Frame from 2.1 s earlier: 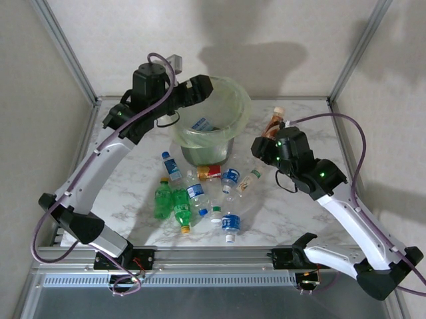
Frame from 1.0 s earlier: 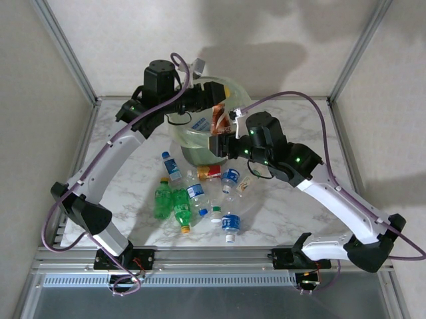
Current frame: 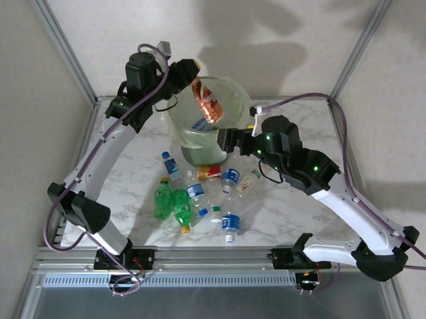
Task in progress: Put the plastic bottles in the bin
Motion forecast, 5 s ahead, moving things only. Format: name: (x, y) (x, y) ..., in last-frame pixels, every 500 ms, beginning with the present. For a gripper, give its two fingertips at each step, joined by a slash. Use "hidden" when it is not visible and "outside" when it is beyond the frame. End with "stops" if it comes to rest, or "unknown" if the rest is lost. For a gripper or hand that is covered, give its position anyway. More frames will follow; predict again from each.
brown-label plastic bottle: (206, 98) (194, 94) (196, 120) hidden hidden hidden hidden hidden hidden hidden hidden
clear tea bottle with green neck band: (248, 181) (248, 181) (248, 181) (248, 181) (248, 181) (248, 181) (249, 182) (254, 176) (262, 158) (270, 140) (267, 124)
robot's left gripper: (194, 70)/(199, 66) (180, 65)/(187, 61) (181, 72)/(199, 66) (172, 70)/(198, 63) (168, 87)/(190, 83) (167, 92)/(186, 87) (168, 92)/(187, 87) (170, 96)/(188, 91) (170, 97)/(188, 91) (186, 96)/(205, 93) (234, 119)/(252, 125)
robot's right gripper: (221, 131)/(247, 129) (237, 147)/(263, 149) (240, 163)/(265, 168) (248, 171)/(271, 182) (249, 167)/(267, 180) (244, 168)/(261, 181) (245, 176)/(259, 188) (247, 177)/(257, 186) (253, 172)/(262, 180) (269, 128)/(278, 138) (267, 107)/(276, 115)

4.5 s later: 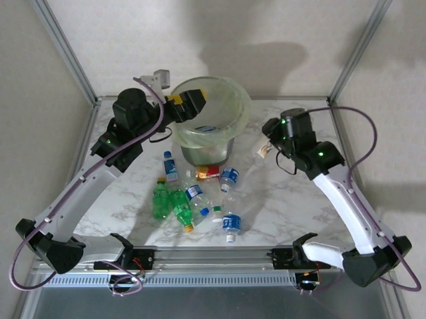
clear tea bottle with green neck band: (270, 140) (267, 124) (263, 111) (255, 109) (250, 106) (221, 86) (202, 74) (205, 86) (206, 124) stops
robot's left gripper: (187, 96)/(205, 93) (234, 120)/(252, 126) (241, 125)/(258, 132) (244, 126)/(255, 131) (241, 122)/(251, 127) (203, 98)/(217, 99) (198, 93)/(212, 92) (199, 97)/(212, 95) (190, 95)/(211, 92) (175, 82)/(201, 76) (167, 77)/(192, 68)
robot's right gripper: (269, 127)/(279, 137) (266, 106)/(276, 115) (258, 94)/(267, 102) (249, 94)/(258, 102) (246, 90)/(264, 105) (271, 95)/(290, 112) (267, 114)/(288, 130) (273, 120)/(294, 137) (273, 123)/(294, 140) (256, 137)/(279, 149) (232, 182)/(256, 187)

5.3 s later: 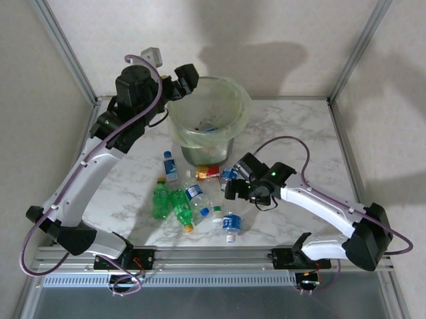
blue-label bottle with white cap: (232, 218) (232, 218) (233, 219) (239, 216) (247, 201) (260, 150) (267, 103) (261, 88) (257, 85) (251, 85) (248, 84)
robot's left gripper: (168, 77)/(193, 68) (168, 79)/(192, 70) (170, 81)/(193, 72) (169, 82)/(191, 73) (168, 81)/(190, 72) (177, 78)/(196, 70) (200, 81)/(217, 78) (226, 99)/(239, 103) (237, 111)/(245, 115) (240, 112)/(244, 115) (237, 108)/(241, 110)
robot's right gripper: (231, 196)/(254, 199) (225, 210)/(248, 211) (225, 216)/(247, 217) (228, 218)/(246, 218) (238, 203)/(254, 205) (255, 140)/(270, 146) (259, 89)/(275, 97) (255, 74)/(271, 83) (248, 73)/(265, 81) (242, 75)/(258, 83) (241, 72)/(264, 85)

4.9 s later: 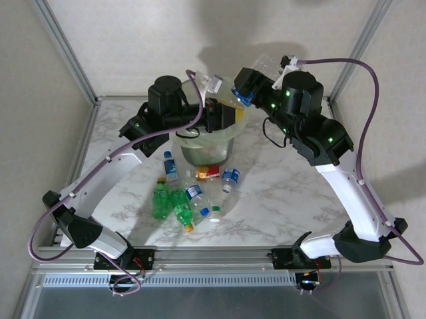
blue-label bottle with white cap: (250, 84) (234, 79) (206, 74) (196, 76) (198, 96) (202, 125) stops
robot's left gripper: (238, 110)/(242, 112) (226, 105)/(231, 108) (195, 94)/(202, 95) (190, 98)/(197, 97) (191, 100)/(198, 99) (185, 99)/(202, 97) (176, 84)/(195, 80) (168, 79)/(187, 72) (164, 80)/(183, 73) (165, 82)/(184, 75) (166, 85)/(185, 77)
robot's right gripper: (241, 73)/(260, 84) (272, 79)/(297, 96) (273, 123)/(296, 139) (273, 125)/(296, 141) (274, 128)/(297, 144) (274, 129)/(296, 145) (258, 143)/(280, 156) (233, 167)/(254, 177) (227, 173)/(248, 182) (226, 175)/(245, 182) (231, 176)/(244, 181)

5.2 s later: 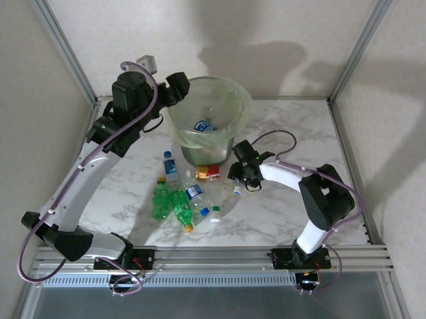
blue-label bottle with white cap: (240, 173) (253, 165) (260, 136) (249, 129) (238, 123) (230, 123) (227, 123) (220, 114) (204, 95) (193, 90) (201, 112)
robot's left gripper: (166, 84)/(184, 77) (166, 84)/(184, 75) (187, 85)/(203, 78) (202, 92)/(217, 87) (218, 99)/(231, 96) (225, 104)/(235, 101) (228, 104)/(235, 103) (224, 96)/(231, 94) (184, 70)/(194, 63) (178, 74)/(188, 66) (176, 79)/(191, 68)
robot's right gripper: (234, 176)/(247, 181) (246, 166)/(259, 171) (250, 139)/(264, 143) (238, 134)/(252, 134) (225, 131)/(237, 130) (217, 133)/(230, 131) (215, 135)/(227, 131) (215, 131)/(236, 127) (253, 125)/(279, 132) (272, 134)/(297, 147) (269, 135)/(293, 147)

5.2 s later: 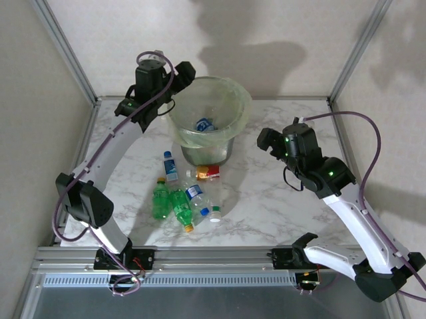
slim light-blue-label bottle with blue cap: (171, 170) (171, 170) (171, 170) (171, 170) (171, 170) (171, 170) (171, 170) (170, 170) (162, 150) (160, 111) (160, 87)
robot's left gripper: (175, 79)/(190, 68) (133, 79)/(151, 64) (126, 130)/(144, 115) (149, 160)/(166, 150) (156, 164)/(172, 156) (159, 165)/(173, 158) (160, 167)/(173, 160) (162, 166)/(172, 161) (154, 145)/(164, 138) (140, 104)/(146, 94) (170, 80)/(173, 70)
robot's right gripper: (265, 135)/(290, 146) (258, 130)/(282, 139) (247, 127)/(271, 133) (247, 129)/(271, 135) (251, 134)/(274, 141) (250, 134)/(273, 142) (250, 135)/(273, 142) (251, 133)/(274, 141) (250, 126)/(274, 133) (226, 115)/(249, 119) (194, 115)/(218, 109)

